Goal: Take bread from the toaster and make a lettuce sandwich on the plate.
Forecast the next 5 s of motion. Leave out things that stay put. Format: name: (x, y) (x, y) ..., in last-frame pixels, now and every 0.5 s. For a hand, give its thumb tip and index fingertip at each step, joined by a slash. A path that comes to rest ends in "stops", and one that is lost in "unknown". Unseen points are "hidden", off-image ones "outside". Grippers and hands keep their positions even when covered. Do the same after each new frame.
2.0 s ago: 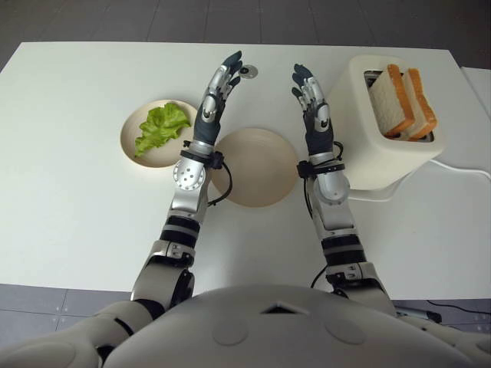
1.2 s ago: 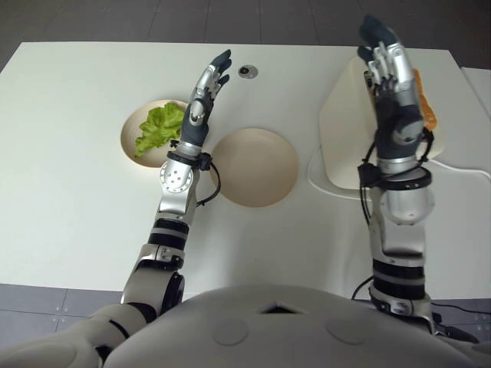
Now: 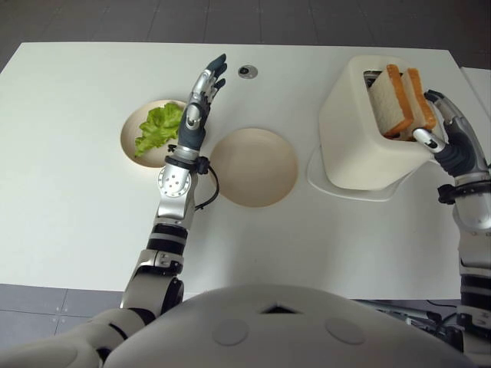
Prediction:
slice of white bread: (411, 107) (415, 103) (427, 75) (424, 53) (286, 103) (251, 148) (258, 153) (256, 162) (255, 168) stops
slice of white bread: (389, 103) (387, 103) (380, 102) (378, 102) (382, 102) (382, 102) (382, 102) (385, 102) (390, 103) stops
green lettuce leaf: (161, 128) (161, 128) (161, 128) (161, 128) (161, 128) (161, 128) (162, 125) (172, 120) (191, 114) (220, 126) (250, 143)
left robot hand: (193, 107)/(225, 54) (192, 107)/(225, 54) (191, 106)/(224, 54) (180, 102)/(199, 52) (150, 98)/(124, 59) (168, 137)/(149, 106) (164, 139)/(156, 114) (167, 128)/(167, 95) (184, 118)/(186, 78) (212, 133)/(217, 92) (241, 155)/(251, 113)
right robot hand: (414, 133)/(426, 94) (411, 127)/(430, 86) (442, 91)/(450, 66) (457, 56)/(462, 43) (309, 92)/(331, 80) (266, 142)/(282, 133) (274, 156)/(286, 140) (280, 164)/(277, 129) (297, 149)/(291, 101) (304, 145)/(294, 90) (308, 145)/(293, 86)

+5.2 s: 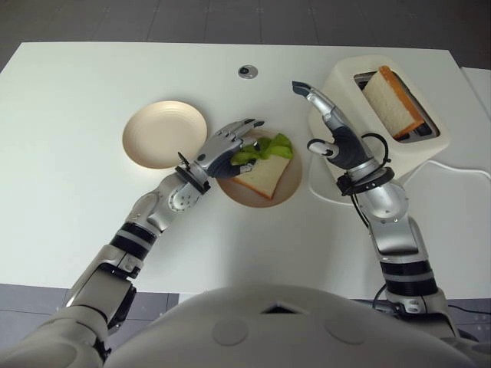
slice of white bread: (391, 103) (391, 103) (391, 103) (391, 103) (404, 87) (410, 55) (327, 86) (262, 140) (255, 153) stops
left robot hand: (253, 164)/(264, 122) (265, 187)/(275, 140) (255, 161)/(260, 106) (257, 166)/(262, 109) (257, 165)/(262, 109) (246, 150)/(249, 96) (189, 118)/(214, 53) (192, 151)/(235, 78) (225, 199)/(264, 136) (239, 227)/(269, 182) (239, 240)/(263, 206)
right robot hand: (309, 145)/(292, 84) (310, 145)/(292, 83) (437, 88)/(467, 2) (394, 132)/(406, 87) (421, 91)/(438, 67) (446, 49)/(466, 34) (363, 81)/(378, 67) (286, 132)/(298, 121) (279, 142)/(286, 135) (282, 136)/(284, 133) (276, 179)/(273, 171)

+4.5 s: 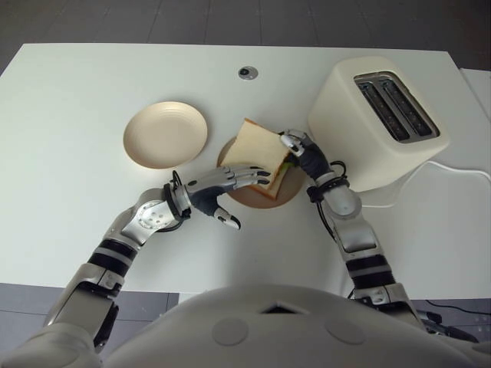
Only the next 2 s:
slice of white bread: (262, 167) (261, 168) (261, 169) (260, 163) (258, 130)
slice of white bread: (255, 151) (256, 152) (257, 153) (256, 147) (252, 113)
green lettuce leaf: (265, 158) (265, 159) (265, 160) (265, 154) (261, 121)
round beige plate: (261, 169) (261, 169) (260, 170) (260, 164) (257, 130)
left robot hand: (239, 227)/(269, 182) (239, 240)/(263, 206) (238, 253)/(257, 230) (240, 246)/(252, 231) (251, 164)/(252, 137)
right robot hand: (282, 136)/(284, 133) (276, 179)/(273, 171) (270, 222)/(263, 210) (265, 246)/(255, 229) (261, 189)/(257, 172)

